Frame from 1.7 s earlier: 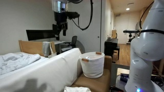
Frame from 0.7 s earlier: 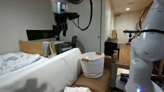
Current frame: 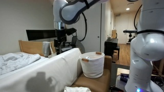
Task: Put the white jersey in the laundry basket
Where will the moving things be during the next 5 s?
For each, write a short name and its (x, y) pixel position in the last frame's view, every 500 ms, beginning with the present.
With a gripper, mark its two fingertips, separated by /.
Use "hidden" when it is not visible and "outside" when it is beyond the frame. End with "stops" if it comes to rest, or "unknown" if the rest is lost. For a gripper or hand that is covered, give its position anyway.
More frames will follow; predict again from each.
gripper: (64, 47)/(59, 51) (64, 58)/(59, 62) (66, 67)/(61, 71) (66, 68)/(61, 73) (68, 70)/(63, 74) (71, 75)/(67, 80) (71, 82)/(66, 87) (71, 86)/(66, 91) (71, 91)/outside outside outside

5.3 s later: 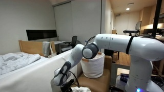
gripper: outside outside outside outside (65, 91)/outside (64, 88)/(64, 89) (63, 82)/(62, 82) (66, 79)/(65, 81) (72, 79)/(68, 84) (74, 83)/(71, 89) (74, 89)/outside

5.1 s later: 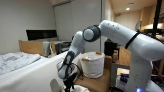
white jersey: (76, 90) (76, 90) (76, 90) (76, 90) (76, 90) (76, 90) (76, 90) (74, 90) (72, 90) (70, 89) (68, 87)
gripper: (74, 89)/outside outside outside outside outside outside outside (66, 90)/(65, 91) (65, 85)/(64, 86) (64, 82)/(63, 83) (63, 77)/(62, 78)

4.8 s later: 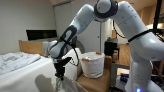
white jersey: (69, 87) (68, 86) (66, 84) (65, 81) (64, 80) (65, 79) (67, 81) (67, 78) (65, 74) (63, 67) (64, 53)
gripper: (64, 79)/(63, 80) (63, 75)/(62, 75) (61, 70)/(60, 71) (59, 65)/(58, 66) (59, 63)/(58, 64) (59, 63)/(58, 64) (62, 67)/(61, 67) (64, 61)/(64, 62) (60, 53)/(60, 54) (59, 41)/(58, 42) (63, 23)/(62, 23)

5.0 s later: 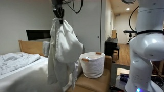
white jersey: (64, 53) (68, 40) (71, 33) (74, 27) (79, 23) (84, 21) (88, 21) (88, 22) (84, 24) (84, 21) (91, 21)
gripper: (63, 23)/(62, 23) (65, 9)/(65, 9) (69, 1)/(68, 1) outside outside outside outside outside outside outside outside

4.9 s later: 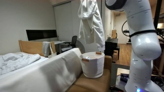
white jersey: (91, 21) (92, 20) (95, 22) (97, 24) (98, 26) (98, 27) (97, 28) (97, 30) (96, 31) (97, 33) (99, 36)
gripper: outside outside outside outside/(96, 0) (98, 3)/(97, 3) (98, 4)/(97, 5) (98, 5)/(97, 5) (97, 8)/(96, 9) (96, 8)/(95, 8) (97, 11)/(96, 11) (98, 14)/(97, 15)

